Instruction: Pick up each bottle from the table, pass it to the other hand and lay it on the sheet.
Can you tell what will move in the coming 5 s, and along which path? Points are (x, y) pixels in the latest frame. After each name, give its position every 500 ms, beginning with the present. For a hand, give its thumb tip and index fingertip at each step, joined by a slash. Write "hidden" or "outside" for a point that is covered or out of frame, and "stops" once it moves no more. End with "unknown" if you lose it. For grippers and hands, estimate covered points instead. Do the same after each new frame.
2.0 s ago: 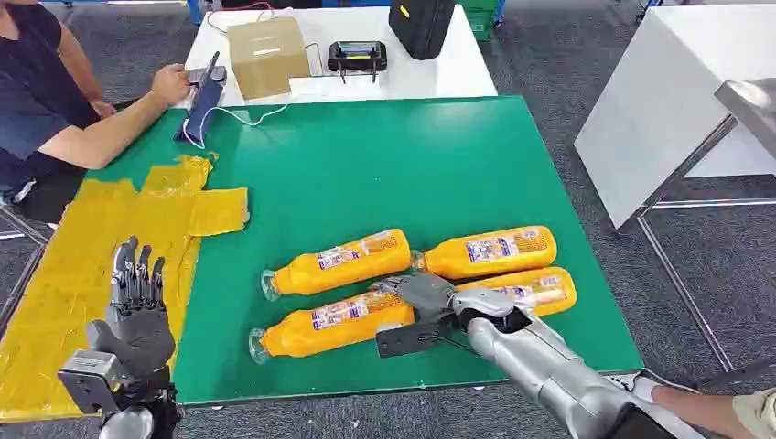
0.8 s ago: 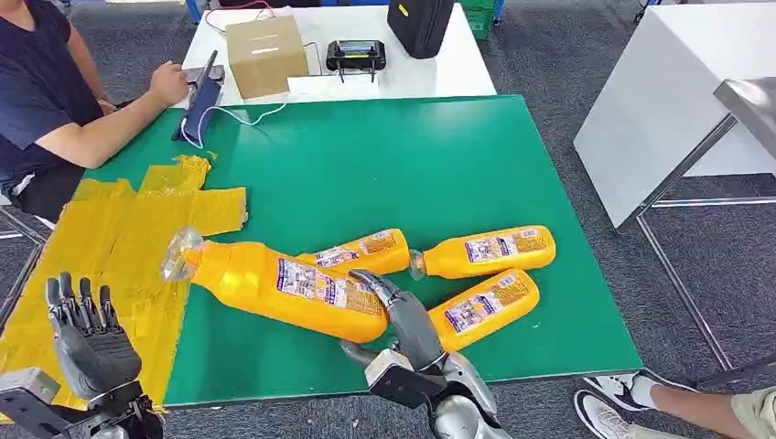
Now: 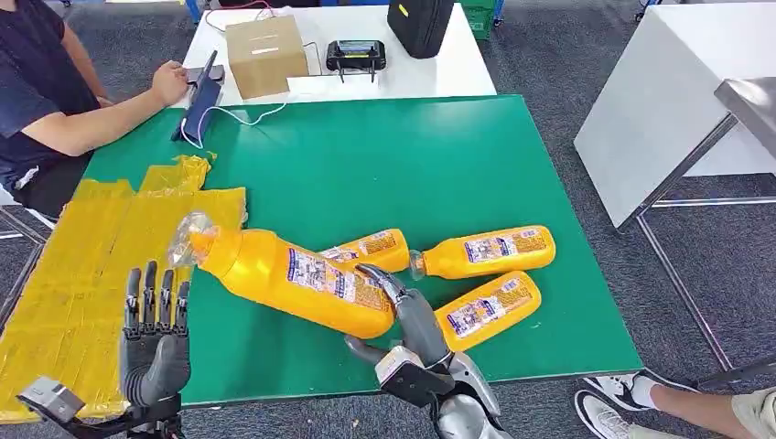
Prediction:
orange detergent bottle: (286, 278) (249, 309) (206, 337) (205, 348) (209, 353) (206, 334) (178, 313) (135, 299) (108, 287) (120, 285) (130, 280)
left robot hand: (167, 337)/(184, 283) (192, 354)/(213, 298) (201, 359)/(219, 290) (226, 372)/(237, 302) (239, 379)/(248, 317) (242, 356)/(229, 299) (220, 330)/(197, 275) (181, 313)/(165, 263) (154, 299)/(144, 252) (162, 291)/(158, 246) (172, 271)/(172, 210)
right robot hand: (346, 340)/(356, 266) (323, 360)/(324, 285) (294, 381)/(286, 308) (289, 389)/(278, 318) (289, 391)/(276, 321) (292, 376)/(287, 294) (296, 340)/(292, 255) (297, 296)/(287, 221) (302, 269)/(285, 205) (339, 279)/(309, 214) (369, 287)/(342, 227)

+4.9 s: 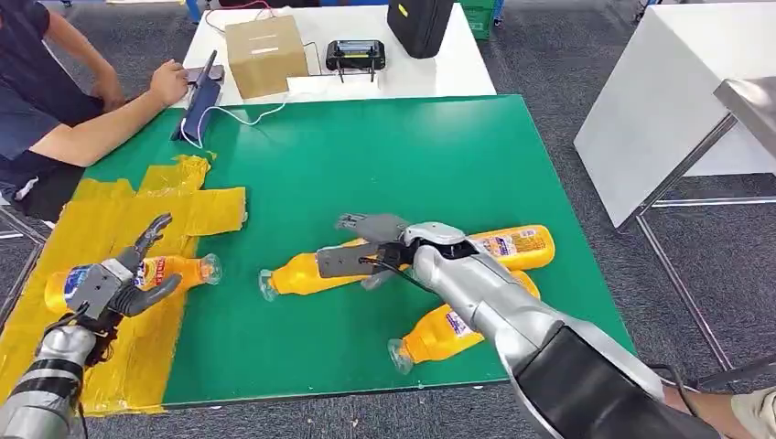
orange detergent bottle: (130, 280) (130, 280) (130, 280) (130, 280) (130, 280) (130, 280) (126, 280) hidden (15, 167) (131, 132) (158, 125)
orange detergent bottle: (338, 263) (338, 264) (333, 258) (316, 211) (287, 181) (229, 205) (182, 256) (182, 275) (184, 284) (219, 278) (164, 289)
left robot hand: (178, 278)/(170, 216) (158, 248)/(183, 189) (167, 232)/(193, 173) (153, 240)/(168, 190) (173, 248)/(171, 200) (212, 269)/(200, 211) (226, 289)/(226, 223) (226, 300)/(233, 242) (233, 309)/(233, 261) (231, 309)/(241, 251) (192, 309)/(186, 260)
right robot hand: (363, 285)/(336, 224) (388, 295)/(363, 239) (383, 293)/(367, 243) (361, 266)/(358, 208) (330, 251)/(335, 186) (289, 273)/(287, 204) (256, 313)/(245, 244) (253, 327)/(240, 258) (252, 331)/(240, 263) (286, 313)/(270, 234) (339, 293)/(324, 205)
human hand on the left: (179, 67)/(188, 74) (180, 67)/(190, 74) (180, 68)/(188, 76) (181, 68)/(191, 75) (148, 89)/(157, 98) (114, 188)/(106, 217) (80, 257)/(84, 290) outside (10, 170)/(42, 196) (135, 159)/(152, 180) (143, 134)/(152, 157)

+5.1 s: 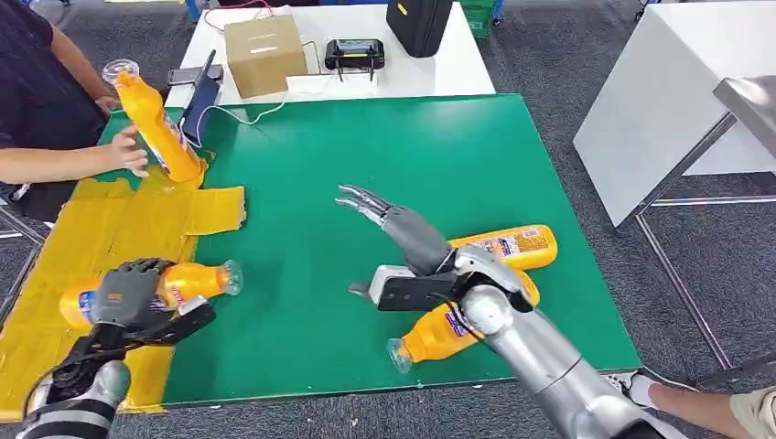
orange detergent bottle: (148, 292) (117, 298) (124, 295) (128, 292) (131, 289) (131, 289) (131, 289) (127, 277) (105, 222) (84, 166) (75, 123)
left robot hand: (182, 309)/(172, 263) (146, 309)/(136, 254) (133, 308)/(126, 250) (99, 297)/(102, 239) (73, 290)/(83, 231) (75, 294)/(85, 233) (72, 297)/(84, 235) (74, 298)/(86, 237) (90, 284)/(102, 228) (106, 270)/(119, 219) (122, 257)/(135, 210)
right robot hand: (350, 289)/(336, 200) (438, 280)/(406, 201) (462, 285)/(429, 213) (470, 311)/(438, 251) (481, 334)/(449, 283) (500, 345)/(465, 288) (505, 347)/(471, 286) (511, 345)/(488, 285) (508, 343)/(488, 285) stops
human hand on the left: (137, 129)/(145, 153) (131, 63)/(142, 69) (168, 60)/(184, 74) (164, 58)/(180, 71) (142, 73)/(161, 85) (55, 149)/(86, 162) (30, 192)/(53, 217) (98, 252)/(77, 281) (92, 218)/(85, 241) (85, 184)/(94, 201) (81, 147)/(100, 159)
human hand on the right: (121, 103)/(113, 116) (117, 103)/(111, 115) (118, 101)/(112, 113) (118, 100)/(112, 113) (119, 100)/(112, 114) (122, 103)/(114, 116) (122, 103)/(114, 116) (123, 104)/(115, 117) (127, 107)/(117, 120) (130, 111)/(120, 124) (133, 114)/(122, 126)

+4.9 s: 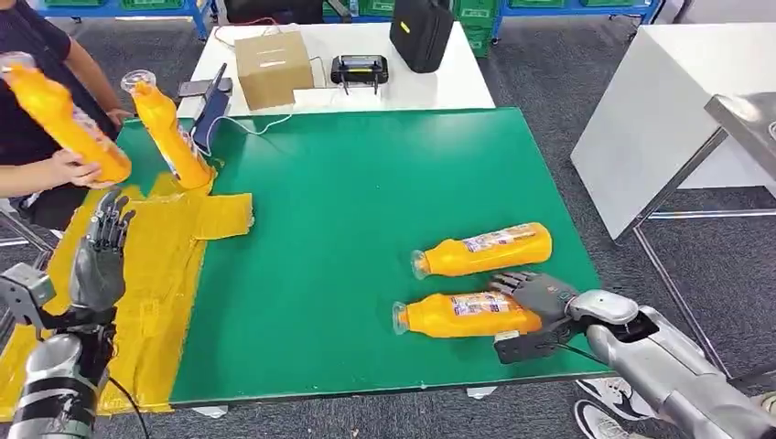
orange detergent bottle: (67, 121) (107, 132) (116, 135) (110, 132) stops
orange detergent bottle: (470, 315) (483, 322) (449, 315) (384, 250) (320, 149) (255, 197) (253, 241) (266, 276) (271, 293) (267, 302) (250, 292)
left robot hand: (119, 258)/(132, 212) (134, 251)/(148, 204) (139, 252)/(154, 204) (159, 249)/(174, 205) (208, 243)/(218, 201) (258, 262)/(238, 210) (264, 273)/(246, 209) (263, 283)/(251, 212) (264, 295)/(258, 234) (256, 308)/(258, 261) (254, 322)/(261, 257)
right robot hand: (502, 338)/(490, 284) (514, 342)/(502, 293) (487, 344)/(473, 292) (415, 310)/(418, 250) (325, 245)/(365, 182) (288, 284)/(314, 213) (294, 315)/(311, 244) (309, 340)/(322, 271) (316, 355)/(325, 285) (315, 359)/(318, 290) (305, 350)/(304, 278)
human hand on the left: (80, 156)/(101, 170) (85, 111)/(100, 118) (130, 81)/(141, 90) (175, 67)/(186, 80) (181, 63)/(193, 75) stops

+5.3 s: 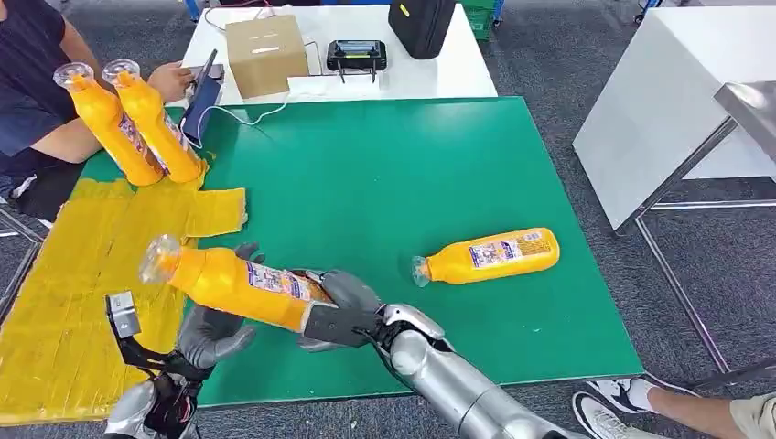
orange detergent bottle: (240, 286) (230, 298) (221, 309) (209, 305) (196, 301) (184, 297) (173, 297) (162, 297) (168, 288) (173, 283) (172, 283)
left robot hand: (253, 330)/(262, 255) (253, 334)/(264, 264) (252, 337)/(266, 273) (236, 333)/(242, 272) (220, 329)/(218, 270) (204, 325)/(194, 269) (189, 322)/(184, 262) (175, 318)/(174, 255) (178, 307)/(178, 248) (183, 304)/(186, 246) (179, 299)/(190, 241)
right robot hand: (299, 344)/(296, 272) (286, 357)/(283, 286) (272, 370)/(269, 301) (320, 329)/(318, 255) (368, 287)/(367, 210) (416, 246)/(416, 165) (465, 247)/(453, 171) (514, 247)/(491, 177) (515, 266)/(494, 207) (496, 284)/(485, 231) (481, 283)/(475, 235)
human hand on the left: (181, 63)/(193, 75) (181, 63)/(193, 75) (181, 63)/(193, 75) (180, 63)/(192, 75) (179, 62)/(191, 75) (178, 62)/(190, 75) (171, 58)/(184, 71) (163, 54)/(177, 66) (88, 83)/(110, 92) (45, 124)/(72, 138) (70, 176)/(82, 198)

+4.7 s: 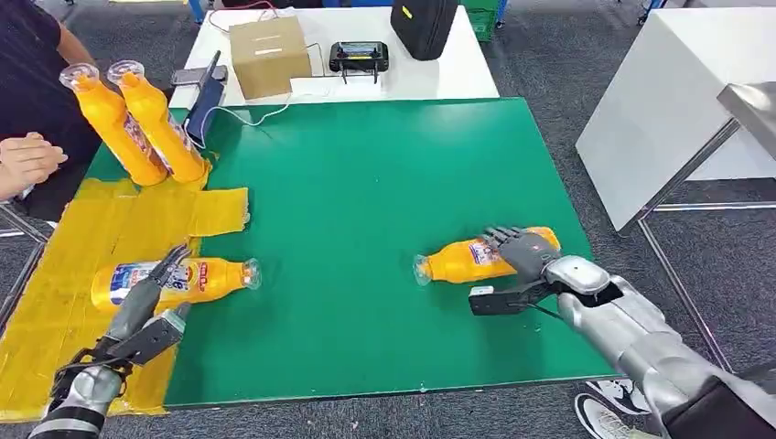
orange detergent bottle: (173, 283) (171, 284) (150, 283) hidden (55, 139) (64, 138) (73, 137) stops
orange detergent bottle: (489, 256) (473, 251) (442, 243) (372, 216) (309, 215) (279, 232) (275, 241) (265, 251) (249, 269) (243, 282) (240, 287)
left robot hand: (184, 306)/(189, 247) (175, 294)/(190, 236) (168, 284)/(192, 228) (178, 274)/(197, 225) (211, 271)/(218, 218) (246, 272)/(232, 217) (263, 271)/(234, 217) (264, 273)/(244, 214) (259, 286)/(255, 222) (252, 299)/(253, 247) (250, 304)/(252, 257)
right robot hand: (487, 289)/(480, 236) (476, 279)/(471, 234) (445, 271)/(447, 228) (364, 252)/(393, 205) (308, 257)/(338, 205) (282, 274)/(305, 218) (278, 281)/(298, 225) (270, 293)/(285, 234) (256, 312)/(265, 251) (251, 321)/(259, 263) (249, 325)/(256, 268)
human hand on the left: (36, 136)/(64, 154) (93, 203)/(94, 228) (120, 256)/(99, 287) outside (75, 179)/(95, 193) (68, 155)/(84, 166) (112, 104)/(124, 113) (185, 64)/(196, 74) (179, 64)/(190, 75) stops

